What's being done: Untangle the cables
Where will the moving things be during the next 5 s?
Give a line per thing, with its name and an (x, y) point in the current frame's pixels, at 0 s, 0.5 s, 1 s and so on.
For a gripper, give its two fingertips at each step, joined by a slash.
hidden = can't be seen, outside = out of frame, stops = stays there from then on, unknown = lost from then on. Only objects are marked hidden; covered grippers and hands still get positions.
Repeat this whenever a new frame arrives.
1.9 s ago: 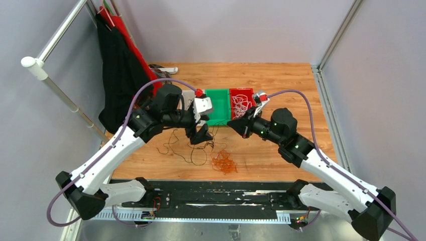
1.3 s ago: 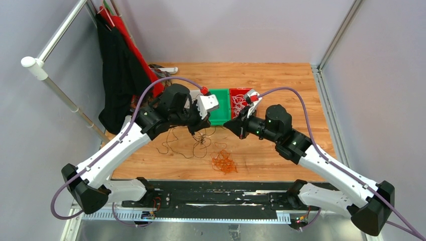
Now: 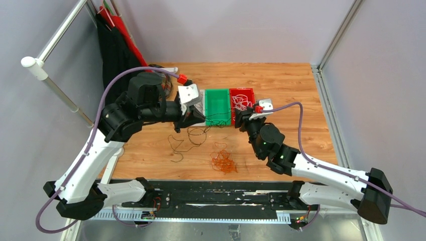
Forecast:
thin black cable: (202, 128) (200, 128) (198, 121) (188, 119) (181, 119) (189, 126) (194, 130) (190, 126) (188, 108) (169, 75) (162, 53)
thin black cable: (184, 144) (207, 148) (199, 148) (198, 149) (196, 150) (190, 156) (194, 156) (191, 154) (192, 150) (198, 151) (201, 152)
robot's left gripper: (205, 120)/(205, 120) (188, 112)/(188, 112) (180, 110)/(180, 110) (178, 100)/(178, 100) (170, 92)/(170, 92) (183, 105)/(183, 105) (190, 109)/(190, 109) (190, 101)/(190, 101) (176, 83)/(176, 83) (142, 39)/(142, 39) (103, 6)/(103, 6)
robot's right gripper: (236, 107)/(246, 106) (257, 100)/(267, 99) (249, 104)/(263, 101) (267, 107)/(283, 110) (244, 103)/(257, 102) (205, 112)/(210, 97) (186, 121)/(186, 107) (177, 117)/(177, 115) (179, 126)/(179, 126) (193, 134)/(193, 134) (196, 143)/(196, 143)

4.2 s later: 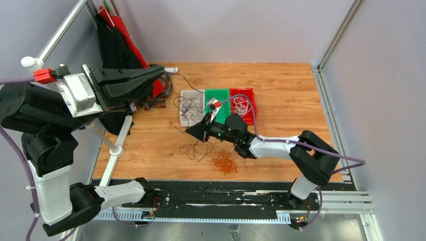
thin black cable: (186, 101) (153, 51) (180, 65) (193, 88) (194, 100) (194, 105) stops
thin black cable: (196, 149) (200, 152) (201, 152) (207, 151) (213, 150) (215, 149) (216, 148) (216, 148) (216, 143) (217, 137) (214, 138)
robot's left gripper: (167, 67)/(167, 67) (105, 14)/(105, 14) (160, 42)/(160, 42) (187, 70)/(187, 70) (190, 88)/(190, 88) (189, 92)/(189, 92) (190, 102)/(190, 102) (184, 86)/(195, 97) (194, 99)/(201, 112) (207, 122)/(210, 139) (213, 123)/(215, 130)
robot's right gripper: (185, 130)/(185, 130) (195, 138)/(195, 138) (197, 140)/(197, 140) (204, 131)/(204, 130) (208, 128)/(208, 128) (212, 126)/(213, 126) (215, 125)/(216, 125) (216, 126)/(216, 126) (215, 124)/(215, 124) (206, 100)/(206, 100) (207, 92)/(207, 92)

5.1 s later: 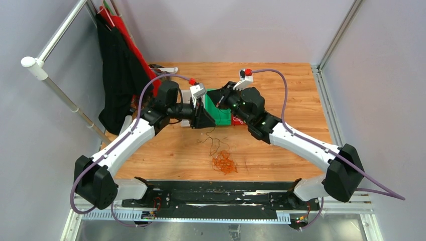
thin black cable: (213, 138) (215, 138) (217, 133) (215, 130) (210, 122) (198, 105) (187, 93) (176, 79) (180, 86) (184, 93) (189, 99)
robot's left gripper: (215, 123)/(216, 125) (204, 95)/(204, 95) (195, 105)/(201, 115) (210, 119)/(214, 133) (214, 121)/(216, 125) (198, 97)/(198, 97) (191, 86)/(191, 86) (182, 73)/(182, 73) (185, 81)/(185, 81) (190, 88)/(190, 88) (194, 94)/(194, 94)
robot's right gripper: (208, 92)/(208, 92) (210, 98)/(210, 98) (208, 97)/(208, 97) (200, 88)/(201, 89) (196, 80)/(197, 80) (204, 91)/(205, 91) (208, 113)/(217, 110) (217, 116)/(230, 111) (224, 116)/(237, 112) stops

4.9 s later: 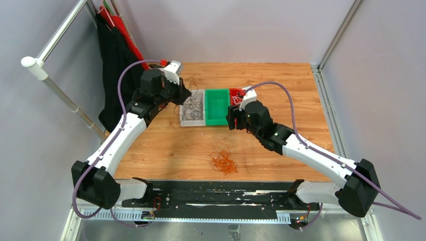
thin black cable: (187, 99) (194, 100) (197, 97) (195, 102) (193, 107) stops
robot's left gripper: (191, 93)/(191, 93) (199, 95)/(199, 95) (202, 86)/(202, 86) (195, 105)/(195, 105) (195, 105)/(195, 105) (189, 103)/(192, 106) (191, 90)/(197, 99) (189, 82)/(199, 91) (193, 97)/(195, 99) (192, 98)/(195, 99) (189, 90)/(199, 100)
robot's right gripper: (227, 117)/(239, 113) (227, 117)/(240, 113) (227, 120)/(239, 116) (229, 119)/(240, 115) (229, 119)/(240, 115) (231, 119)/(242, 115) (236, 116)/(247, 113) (236, 117)/(246, 114) (238, 117)/(245, 116) stops

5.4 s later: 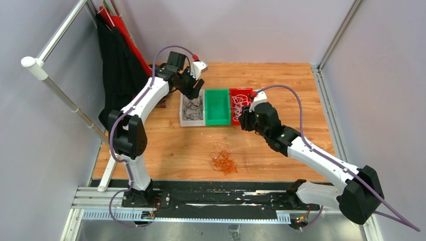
tangled orange cable bundle: (224, 162) (224, 162) (224, 162) (224, 162) (224, 162) (223, 161) (221, 160) (217, 157) (207, 152) (202, 147) (207, 144)
thin orange cable: (223, 159) (223, 159) (223, 159) (223, 159) (222, 157) (221, 154) (218, 152) (213, 149) (204, 141) (198, 125) (197, 108)
robot's left gripper: (191, 89)/(198, 96) (192, 99)/(193, 101) (189, 102)/(200, 113) (170, 98)/(185, 109) (169, 106)/(184, 117) (200, 126)/(207, 139) (206, 125)/(207, 130) (204, 124)/(204, 124) (202, 110)/(202, 110) (195, 92)/(195, 92) (186, 67)/(186, 67)
robot's right gripper: (240, 118)/(245, 116) (241, 118)/(245, 117) (231, 135)/(242, 131) (224, 147)/(230, 146) (217, 131)/(218, 131) (214, 128)/(214, 128) (206, 132)/(206, 131) (204, 133)/(210, 128) (198, 136)/(204, 131) (202, 143)/(206, 140) (214, 147)/(219, 143)

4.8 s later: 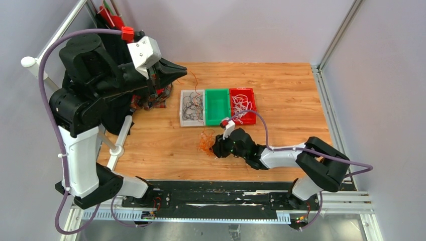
tangled orange cable bundle: (208, 143) (205, 144) (217, 144) (231, 143) (240, 143) (238, 143) (236, 144) stops
thin orange cable: (198, 109) (197, 108) (202, 107) (208, 105) (190, 91) (118, 46) (162, 68) (203, 86) (218, 88) (217, 80) (222, 87)
robot's left gripper: (187, 71)/(187, 71) (189, 69)/(189, 69) (189, 71)/(189, 71) (179, 81)/(179, 81) (124, 38)/(124, 38) (96, 30)/(96, 30) (177, 61)/(177, 61) (202, 63)/(202, 63) (211, 63)/(211, 63) (218, 64)/(218, 64) (217, 62)/(217, 62)
robot's right gripper: (210, 149)/(213, 146) (214, 136)/(224, 127) (208, 135)/(212, 131) (229, 118)/(229, 118) (256, 135)/(256, 135) (249, 141)/(250, 141) (236, 141)/(236, 141) (236, 144)/(237, 144) (237, 147)/(238, 146) stops

